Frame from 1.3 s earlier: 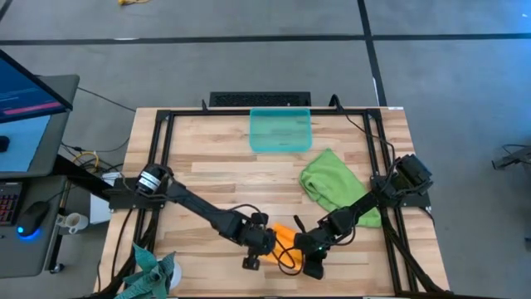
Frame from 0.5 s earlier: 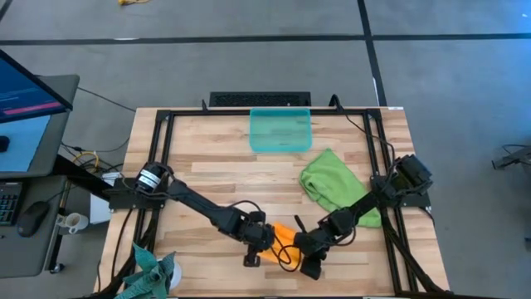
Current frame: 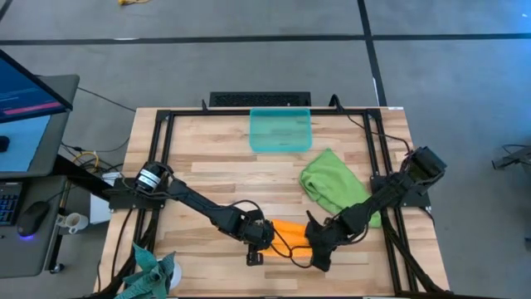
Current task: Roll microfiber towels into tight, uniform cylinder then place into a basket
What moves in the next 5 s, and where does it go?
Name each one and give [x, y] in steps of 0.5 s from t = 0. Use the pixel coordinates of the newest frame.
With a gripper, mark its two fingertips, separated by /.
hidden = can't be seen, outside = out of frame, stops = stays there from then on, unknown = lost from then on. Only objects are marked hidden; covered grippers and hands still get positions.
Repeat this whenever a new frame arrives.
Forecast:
robot's left gripper: [262, 241]/[263, 244] [263, 241]/[264, 244] [263, 240]/[264, 243] [263, 239]/[264, 243] [263, 239]/[264, 243] [263, 240]/[264, 243] [263, 240]/[264, 243] [263, 240]/[264, 243] [263, 240]/[264, 244] [266, 238]/[266, 241] [272, 235]/[271, 239]
robot's right gripper: [316, 254]/[317, 249] [322, 256]/[323, 250] [314, 257]/[313, 250] [311, 259]/[308, 246] [312, 257]/[309, 245] [312, 254]/[310, 245] [312, 253]/[311, 241] [317, 251]/[316, 238] [310, 251]/[309, 239] [309, 246]/[309, 239] [308, 243]/[308, 241]

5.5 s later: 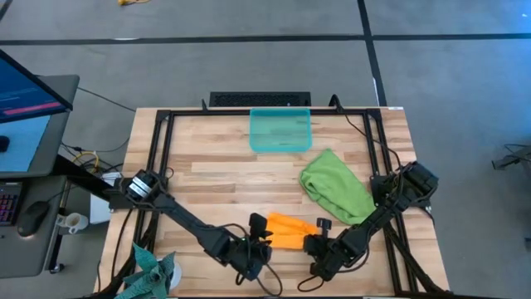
orange microfiber towel: [291, 233] [291, 230] [291, 231] [288, 245] [288, 254] [287, 253] [286, 251] stops
robot's left gripper: [273, 233]/[272, 240] [271, 233]/[268, 244] [265, 232]/[264, 238] [259, 258]/[259, 259] [259, 267]/[259, 267] [260, 268]/[260, 269] [261, 260]/[261, 261] [254, 250]/[255, 257] [257, 260]/[256, 267] [266, 260]/[265, 264] [263, 247]/[263, 252]
robot's right gripper: [307, 242]/[307, 240] [306, 242]/[306, 241] [306, 242]/[306, 241] [308, 264]/[308, 263] [312, 271]/[312, 270] [310, 265]/[309, 265] [308, 262]/[308, 261] stops

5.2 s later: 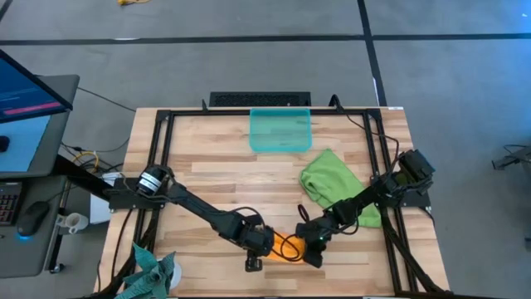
orange microfiber towel: [285, 248] [287, 247] [290, 246] [291, 244] [290, 242] [290, 242] [290, 242] [291, 241] [294, 241] stops
robot's left gripper: [261, 247]/[261, 251] [261, 246]/[261, 251] [261, 246]/[262, 250] [262, 246]/[263, 250] [264, 244]/[265, 248] [269, 238]/[269, 242] [283, 251]/[283, 255] [274, 242]/[274, 246] stops
robot's right gripper: [306, 262]/[307, 260] [308, 265]/[309, 259] [315, 249]/[315, 242] [295, 257]/[295, 250] [298, 256]/[299, 250] [301, 252]/[302, 249] [300, 251]/[301, 248] [300, 253]/[301, 249] [303, 258]/[304, 249] [312, 252]/[312, 242] [308, 256]/[307, 246]

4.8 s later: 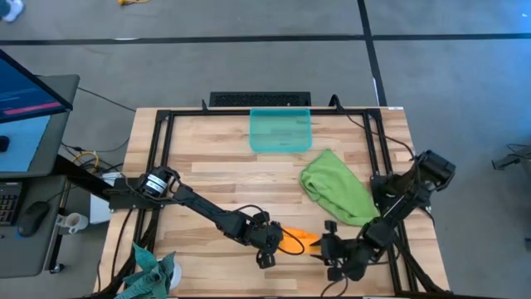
robot's left gripper: [273, 241]/[273, 245] [273, 241]/[273, 245] [272, 241]/[273, 246] [272, 242]/[273, 246] [272, 242]/[273, 246] [272, 242]/[273, 246] [271, 240]/[272, 244] [267, 235]/[267, 240] stops
robot's right gripper: [310, 256]/[310, 245] [310, 254]/[309, 244] [314, 253]/[314, 244] [318, 247]/[319, 240] [310, 243]/[313, 231] [308, 246]/[312, 234] [311, 242]/[312, 237] [309, 242]/[311, 236] [308, 244]/[311, 233] [292, 244]/[293, 231] [292, 248]/[294, 237]

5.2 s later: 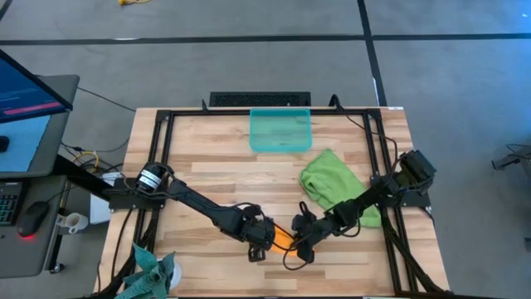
orange microfiber towel: [284, 240] [280, 238] [280, 238] [279, 238] [279, 238] [279, 238] [279, 241] [281, 238] [283, 199] [285, 159] [278, 138]
robot's left gripper: [264, 234]/[264, 238] [259, 229]/[259, 233] [268, 229]/[268, 231] [276, 223]/[275, 226] [266, 217]/[267, 228] [265, 223]/[267, 233] [265, 235]/[265, 242] [268, 232]/[268, 233] [274, 203]/[274, 203] [275, 155]/[275, 155] [264, 123]/[264, 123]
robot's right gripper: [294, 247]/[295, 241] [295, 246]/[296, 244] [295, 245]/[295, 244] [295, 245]/[295, 244] [295, 244]/[295, 243] [295, 244]/[295, 243] [293, 241]/[293, 240] [292, 237]/[292, 236] [294, 206]/[294, 205] [295, 161]/[295, 160] [288, 130]/[288, 129]

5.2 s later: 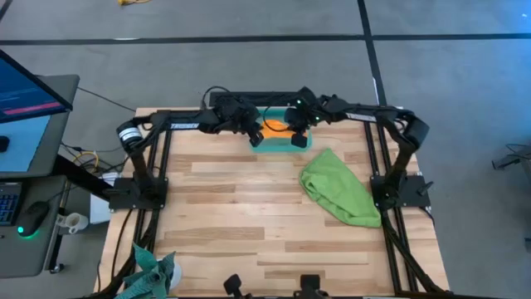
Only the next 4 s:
orange microfiber towel: [275, 130] [277, 134] [278, 138] [280, 139] [281, 139] [283, 139] stops
robot's left gripper: [263, 125]/[263, 125] [264, 135]/[264, 136] [267, 128]/[269, 132] [266, 111]/[269, 116] [265, 111]/[268, 116] [260, 109]/[262, 115] [268, 152]/[269, 158] [280, 192]/[279, 199] [298, 196]/[296, 203]
robot's right gripper: [287, 129]/[287, 128] [291, 138]/[291, 137] [293, 140]/[293, 140] [293, 143]/[293, 139] [297, 147]/[298, 137] [302, 141]/[303, 132] [312, 172]/[314, 163] [316, 189]/[319, 180] [317, 174]/[321, 167]

